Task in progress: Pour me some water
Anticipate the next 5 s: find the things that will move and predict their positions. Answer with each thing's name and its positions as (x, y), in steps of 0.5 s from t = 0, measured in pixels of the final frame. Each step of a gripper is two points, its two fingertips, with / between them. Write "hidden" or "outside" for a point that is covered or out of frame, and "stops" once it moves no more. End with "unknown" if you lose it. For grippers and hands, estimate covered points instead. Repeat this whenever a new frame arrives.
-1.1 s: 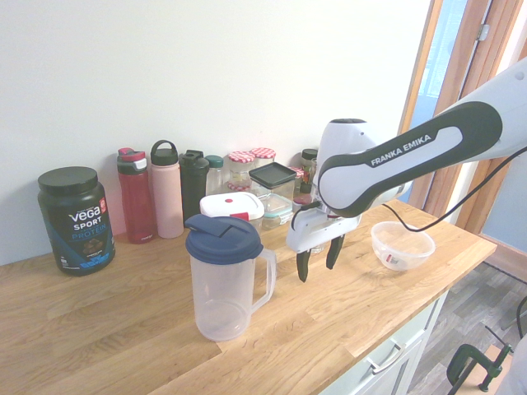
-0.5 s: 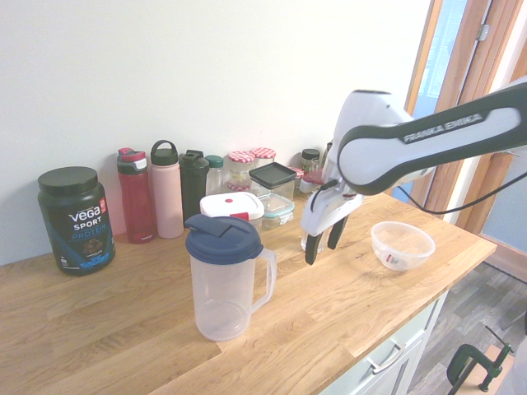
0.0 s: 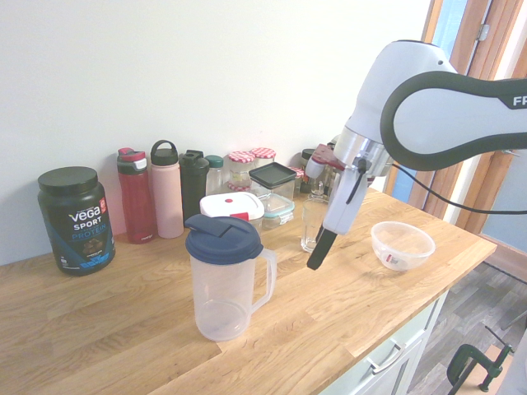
clear pitcher with blue lid: (226, 276) (226, 276) (226, 276) (226, 276) (225, 275) (232, 266) (272, 225) (327, 187) (359, 164) (363, 162) (355, 173)
robot gripper: (312, 268)/(319, 256) (272, 285)/(285, 269) (250, 293)/(265, 274) (252, 288)/(265, 271) (253, 287)/(263, 274) (262, 274)/(268, 267) (301, 232)/(307, 226) (358, 193)/(362, 190) (388, 166)/(391, 163) (389, 160)/(390, 157) (378, 166)/(377, 163)

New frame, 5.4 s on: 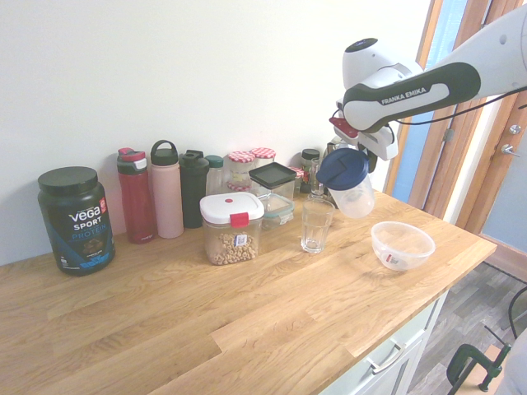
clear pitcher with blue lid: (348, 182) (359, 186) (360, 188) (358, 188) (375, 148) (409, 130) (354, 191) (302, 237) (265, 261) (248, 271) (243, 273)
robot gripper: (370, 172)/(366, 169) (381, 175)/(378, 172) (383, 177)/(380, 173) (381, 177)/(378, 174) (401, 141)/(399, 137) (442, 128)/(444, 125) (386, 194)/(389, 189) (332, 246)/(337, 240) (295, 272)/(301, 265) (275, 282)/(283, 275) (266, 284)/(280, 272)

